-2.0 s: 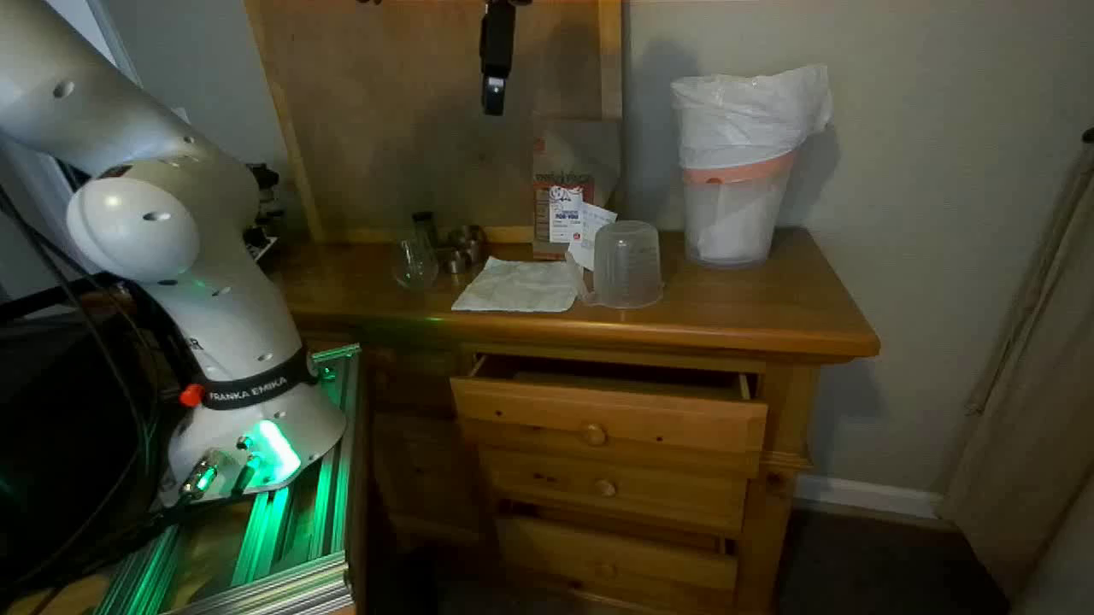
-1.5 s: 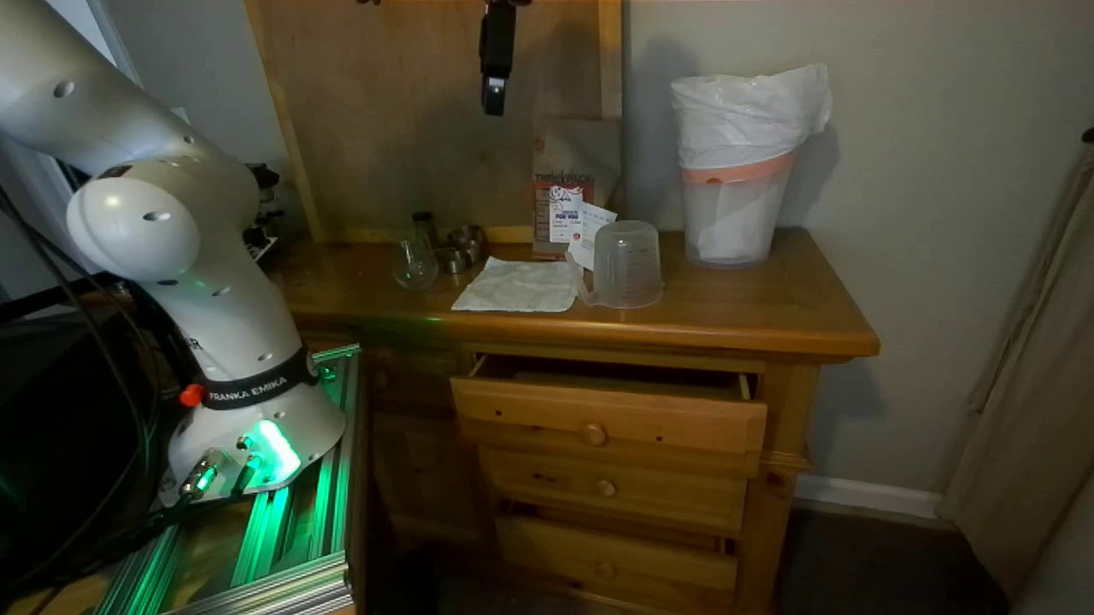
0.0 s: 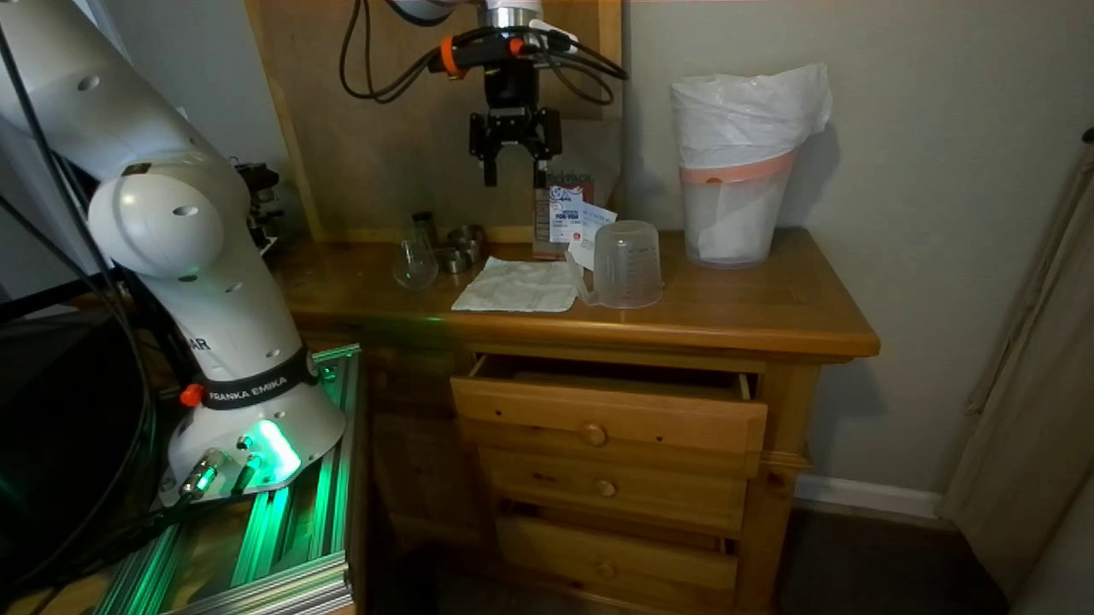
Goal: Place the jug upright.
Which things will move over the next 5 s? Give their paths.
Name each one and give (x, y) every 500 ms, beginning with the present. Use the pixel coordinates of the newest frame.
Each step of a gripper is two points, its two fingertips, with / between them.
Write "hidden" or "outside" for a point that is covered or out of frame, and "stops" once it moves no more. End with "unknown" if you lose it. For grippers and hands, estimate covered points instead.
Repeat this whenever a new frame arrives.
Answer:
gripper: (540, 187)/(495, 187) (555, 193)/(511, 194) (566, 216)/(523, 218) (569, 242)/(523, 247) (583, 251)/(537, 258) (579, 265)/(548, 270) (586, 264)/(550, 270) (594, 257)/(550, 266) (584, 266)/(566, 270) (584, 264)/(575, 266) (597, 237)/(588, 238)

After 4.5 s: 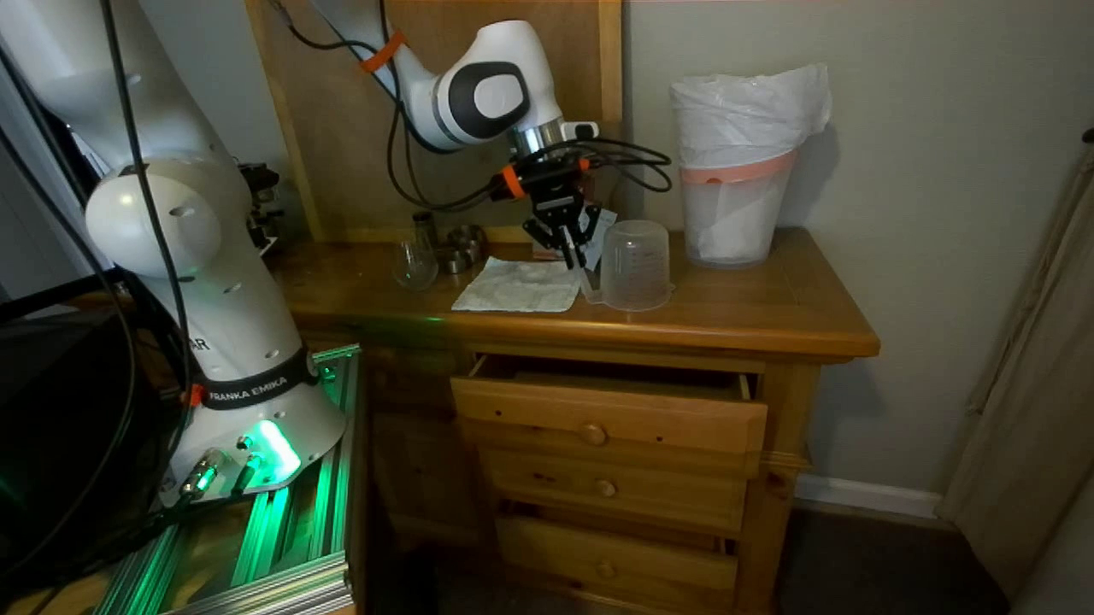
clear plastic jug: (632, 266) (634, 247) (635, 227) (635, 214) (622, 233) (615, 245) (620, 254) (629, 253) (622, 251) (580, 255) (583, 255)
gripper: (583, 264)/(574, 266) (596, 241)/(587, 242) (602, 190)/(593, 190) (599, 169)/(590, 168) (603, 178)/(594, 175) (595, 192)/(587, 186) (594, 206)/(586, 199) (614, 209)/(585, 188) (623, 203)/(584, 176) (624, 209)/(586, 183) (607, 232)/(579, 197)

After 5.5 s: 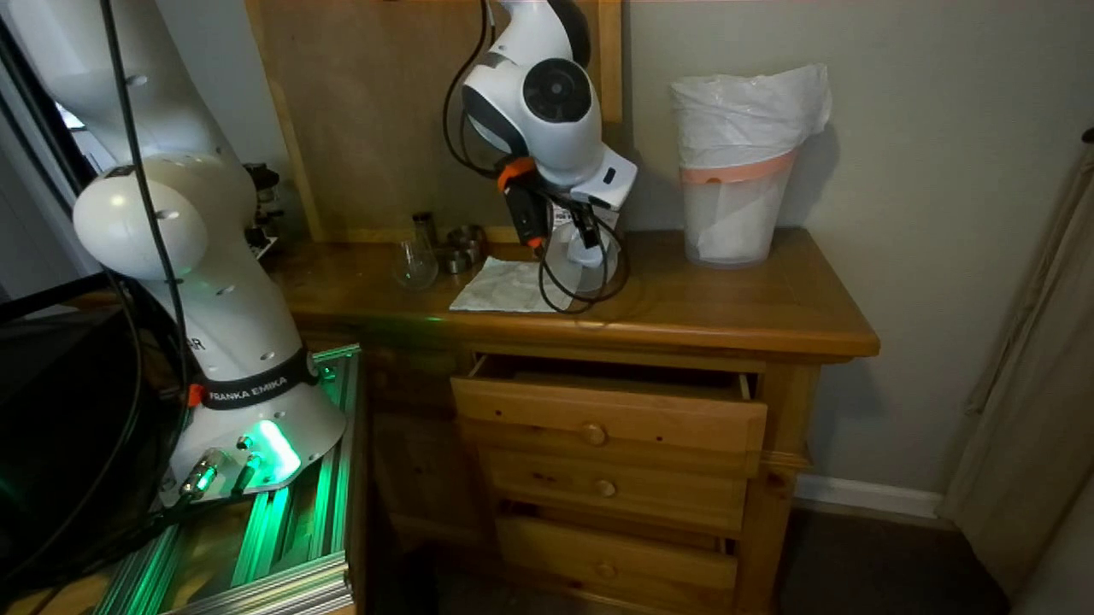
clear plastic jug: (583, 255) (583, 255) (586, 255) (604, 245) (591, 227) (589, 216) (602, 227) (616, 238) (626, 248) (627, 254) (629, 261)
gripper: (587, 241)/(571, 199) (584, 243)/(578, 214) (591, 233)/(590, 224) (601, 216)/(601, 214) (602, 190)/(602, 188) (598, 180)/(597, 178) (592, 202)/(592, 201) (603, 207)/(602, 207) (606, 216)/(605, 216) (614, 229)/(608, 227) (626, 214)/(602, 210)

